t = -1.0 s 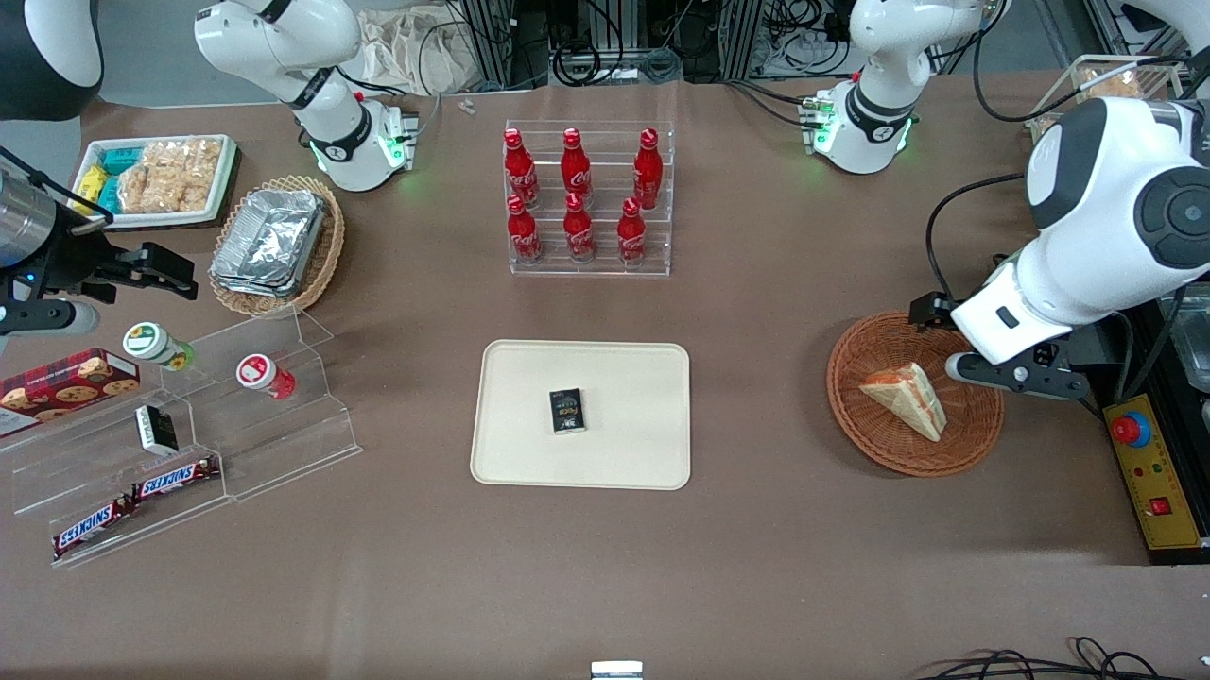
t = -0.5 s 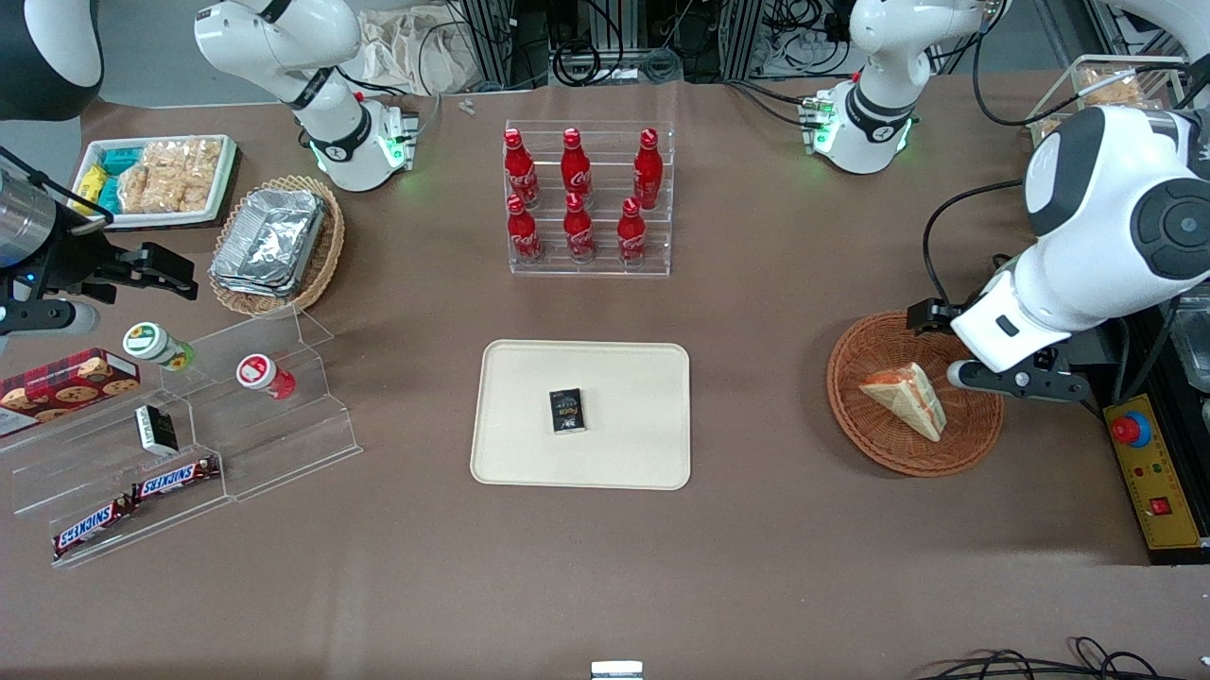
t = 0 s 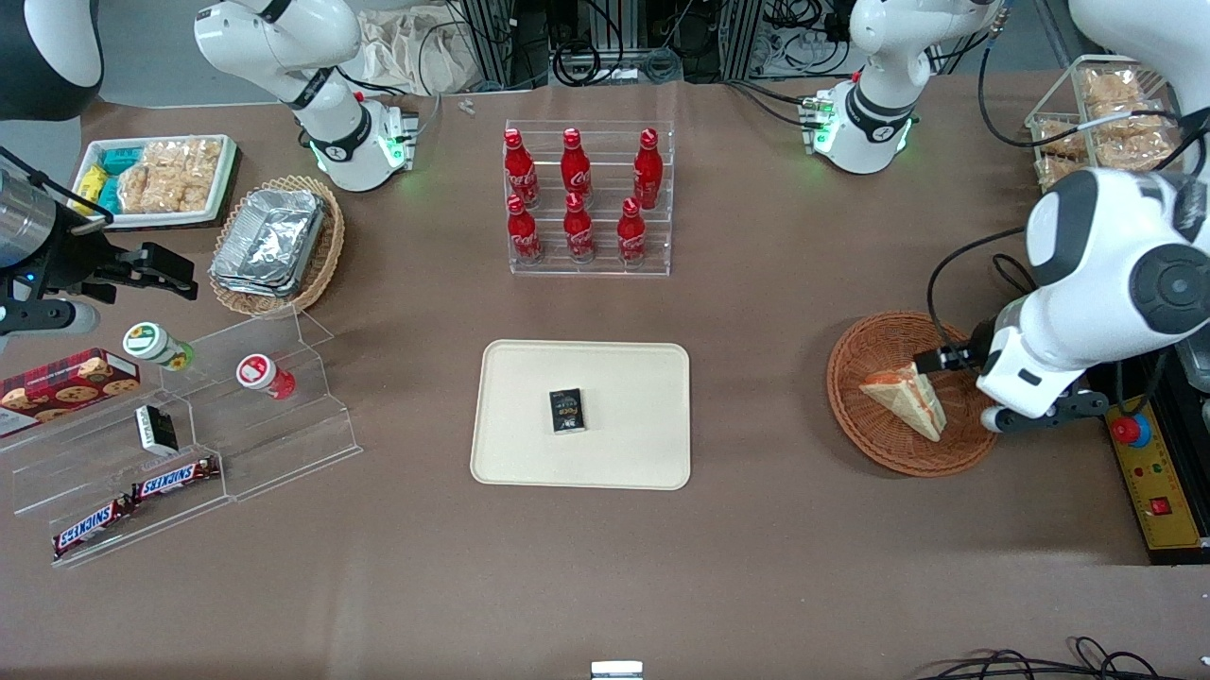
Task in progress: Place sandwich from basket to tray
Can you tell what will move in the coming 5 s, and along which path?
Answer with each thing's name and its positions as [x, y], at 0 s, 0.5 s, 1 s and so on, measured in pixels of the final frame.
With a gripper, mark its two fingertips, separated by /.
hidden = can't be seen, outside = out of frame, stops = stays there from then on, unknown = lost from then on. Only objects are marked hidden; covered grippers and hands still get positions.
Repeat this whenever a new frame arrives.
triangular wrapped sandwich: [907, 399] [907, 399] [907, 399] [907, 399] [907, 400] [901, 397] [867, 371] [803, 341] hidden hidden hidden
gripper: [923, 372]/[985, 359] [907, 398]/[947, 364] [910, 405]/[943, 366] [907, 409]/[937, 369] [899, 418]/[928, 378] [912, 415]/[924, 397] [907, 399]/[916, 390] [802, 342]/[815, 338] [683, 346]/[695, 346] [671, 375]/[682, 375] [671, 385]/[679, 385]

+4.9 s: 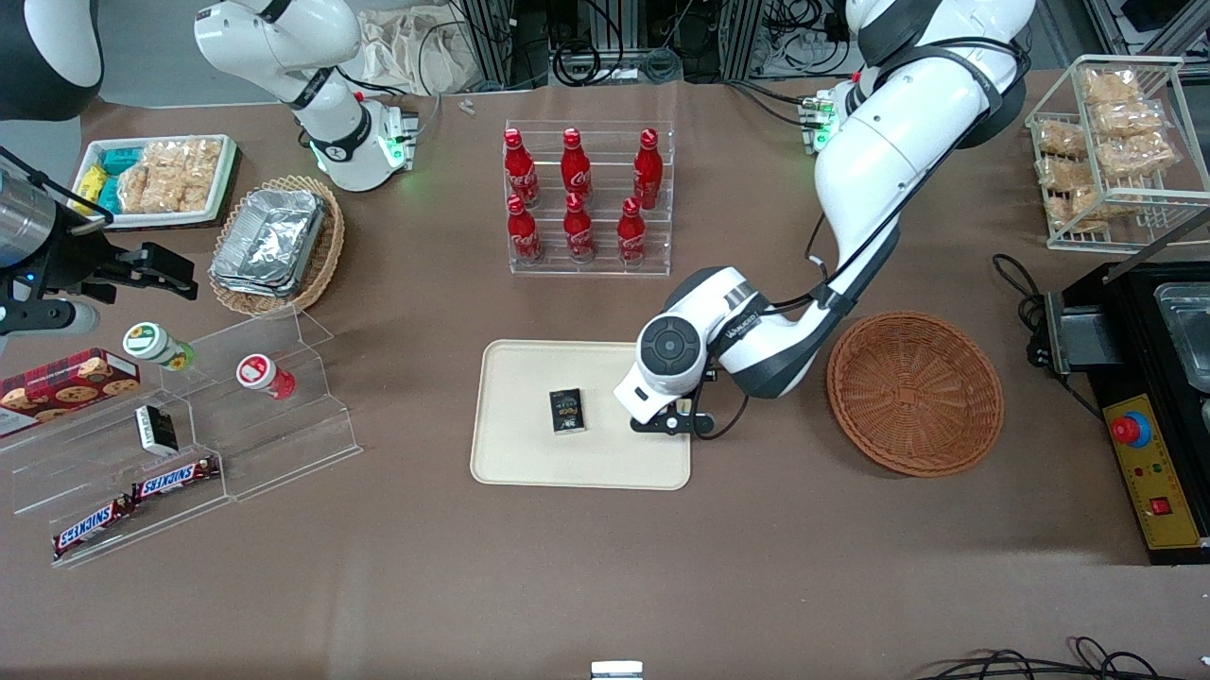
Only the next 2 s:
gripper: [671, 383]/[679, 383] [668, 401]/[677, 400] [652, 406]/[683, 402] [676, 390]/[730, 381] [759, 361]/[820, 354]

